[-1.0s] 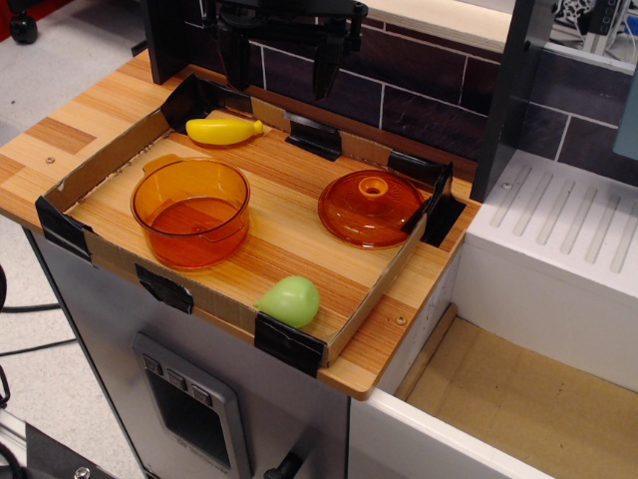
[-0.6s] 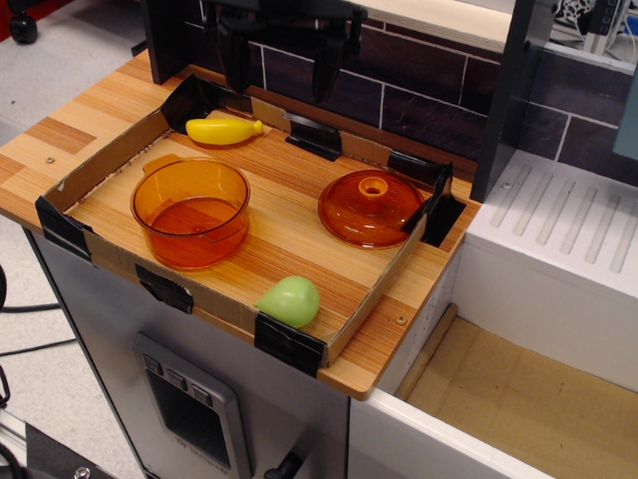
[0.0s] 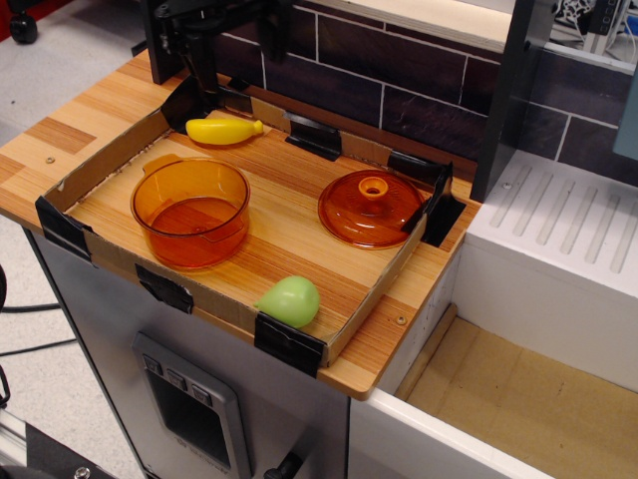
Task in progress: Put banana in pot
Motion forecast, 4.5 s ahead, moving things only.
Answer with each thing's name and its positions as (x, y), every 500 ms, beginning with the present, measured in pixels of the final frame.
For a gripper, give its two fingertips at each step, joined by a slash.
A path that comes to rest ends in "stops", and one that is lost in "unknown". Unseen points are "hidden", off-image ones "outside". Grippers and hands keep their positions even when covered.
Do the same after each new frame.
yellow toy banana: (223, 131) (223, 131) (223, 131) (223, 131) (224, 141) (233, 117) (235, 75) (201, 138) (192, 197) (188, 218)
black robot gripper: (210, 95)/(274, 60) (193, 105)/(235, 60) (180, 132)/(215, 90) (180, 152)/(219, 109) (199, 156)/(223, 128) (208, 133)/(231, 105) (204, 97)/(227, 66) (172, 153)/(201, 122) (170, 183)/(210, 159) (152, 156)/(213, 118)

